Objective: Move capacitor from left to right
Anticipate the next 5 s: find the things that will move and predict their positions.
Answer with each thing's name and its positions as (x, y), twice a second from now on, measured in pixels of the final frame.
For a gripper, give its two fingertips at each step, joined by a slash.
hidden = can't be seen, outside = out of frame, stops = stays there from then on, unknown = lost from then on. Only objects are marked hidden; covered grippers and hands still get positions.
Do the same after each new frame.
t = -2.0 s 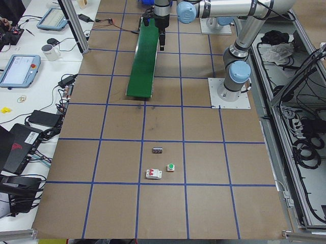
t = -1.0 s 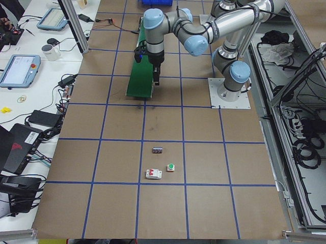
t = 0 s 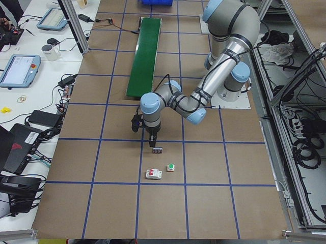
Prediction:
dark cylindrical capacitor: (157, 150) (157, 150) (157, 150) (157, 150) (150, 130) (139, 103) (138, 90) (139, 84) (141, 85) (141, 80) (142, 75)
robot's left gripper: (154, 145)/(156, 131) (158, 151)/(157, 137) (162, 154)/(160, 141) (161, 151)/(161, 146) (157, 145)/(157, 140) (141, 109)/(142, 104) (139, 87)/(140, 83) (143, 87)/(143, 83) (144, 87)/(143, 81) (146, 76)/(146, 66) (155, 67)/(154, 57)
robot's right gripper: outside outside outside outside outside outside outside (153, 0)/outside stops

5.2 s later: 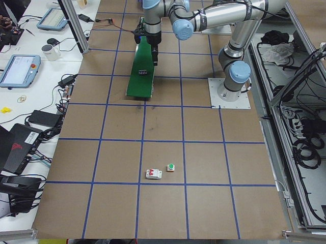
dark cylindrical capacitor: (143, 72) (143, 68) (144, 63) (145, 59) (146, 54) (146, 50) (147, 46) (147, 44) hidden hidden hidden
robot's right gripper: (152, 6)/outside (146, 17)/(146, 10) (146, 21)/(147, 15) (147, 21)/(148, 15) (146, 21)/(147, 16) (146, 22)/(147, 17) (146, 23)/(148, 17) (146, 23)/(148, 18) (147, 25)/(148, 19) stops

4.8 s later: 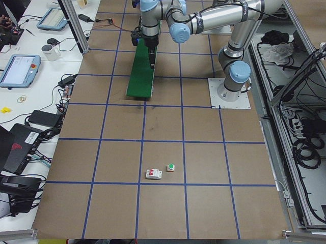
robot's left gripper: (153, 68)/(153, 59) (152, 70)/(152, 61) (151, 71)/(151, 61) (152, 71)/(151, 61) (151, 71)/(151, 62) (151, 71)/(152, 62) (151, 72)/(151, 62) (152, 70)/(151, 60) (152, 64)/(151, 53) (155, 59)/(154, 48) (155, 59)/(154, 48)
robot's right gripper: (147, 27)/(148, 21) (148, 28)/(149, 22) (149, 30)/(150, 24) (152, 28)/(152, 25) (148, 8)/(148, 5) outside outside outside outside outside outside

